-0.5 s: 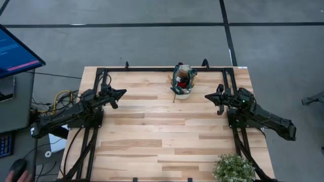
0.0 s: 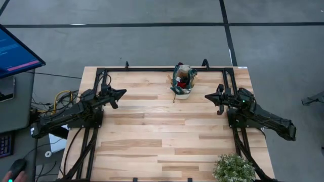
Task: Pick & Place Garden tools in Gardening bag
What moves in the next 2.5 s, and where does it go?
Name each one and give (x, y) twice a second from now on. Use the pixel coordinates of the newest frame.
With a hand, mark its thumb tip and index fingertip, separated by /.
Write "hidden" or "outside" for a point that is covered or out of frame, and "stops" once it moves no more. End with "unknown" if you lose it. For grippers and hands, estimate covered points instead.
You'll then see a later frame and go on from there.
human hand: (11, 172)/(23, 171) (13, 167)/(25, 167) stops

